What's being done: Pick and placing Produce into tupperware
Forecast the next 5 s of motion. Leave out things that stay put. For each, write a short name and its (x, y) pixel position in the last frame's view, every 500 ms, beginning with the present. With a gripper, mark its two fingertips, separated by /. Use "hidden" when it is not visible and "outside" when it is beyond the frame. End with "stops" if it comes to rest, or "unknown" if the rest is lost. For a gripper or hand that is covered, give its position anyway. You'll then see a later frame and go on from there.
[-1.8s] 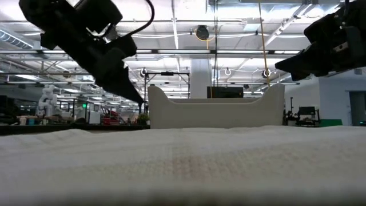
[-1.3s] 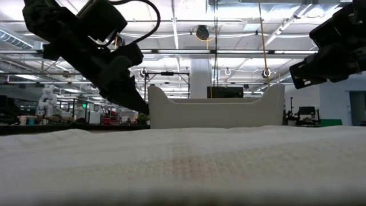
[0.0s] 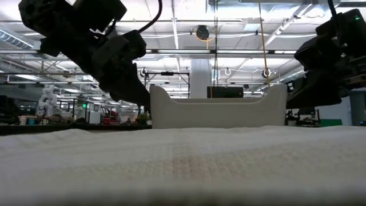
white plastic bin: (218, 112) (229, 112) (236, 112) (236, 112) (235, 112) (235, 113) (237, 112) (241, 112) (246, 111) stops
robot's left gripper: (158, 104)/(158, 104) (171, 111)/(171, 111) (170, 113)/(170, 113) (169, 115)/(169, 115) (169, 113)/(169, 113) (168, 114)/(168, 114) (162, 121)/(162, 121) (159, 117)/(159, 117) (158, 111)/(158, 111) stops
robot's right gripper: (282, 104)/(282, 104) (274, 104)/(274, 104) (273, 104)/(273, 104) (272, 103)/(272, 103) (270, 104)/(270, 104) (271, 104)/(271, 104) (273, 110)/(273, 110) (281, 107)/(281, 107) (289, 117)/(289, 117) (289, 109)/(289, 109) (286, 101)/(286, 101)

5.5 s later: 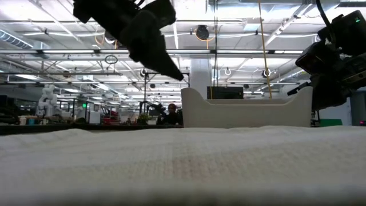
robot's left gripper: (183, 78)/(183, 78) (197, 88)/(197, 88) (199, 98)/(199, 98) (207, 80)/(207, 81) (181, 64)/(181, 64) (178, 67)/(178, 68) (178, 67)/(178, 67) (178, 68)/(178, 68) (175, 60)/(175, 60) (157, 47)/(157, 47) (131, 52)/(131, 52)
robot's right gripper: (290, 110)/(290, 110) (290, 110)/(290, 110) (291, 112)/(291, 112) (293, 111)/(293, 111) (285, 104)/(285, 104) (278, 103)/(278, 103) (277, 100)/(277, 100) (273, 96)/(273, 96) (274, 87)/(274, 87) (277, 69)/(277, 69) (281, 54)/(281, 54)

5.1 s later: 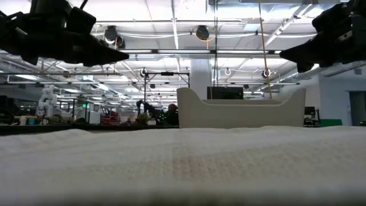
robot's left gripper: (129, 54)/(128, 54) (119, 58)/(118, 57) (104, 59)/(104, 59) (97, 58)/(97, 58) (91, 58)/(91, 58) stops
robot's right gripper: (281, 54)/(281, 54) (282, 53)/(282, 53) (283, 53)/(283, 53) (287, 45)/(287, 45) stops

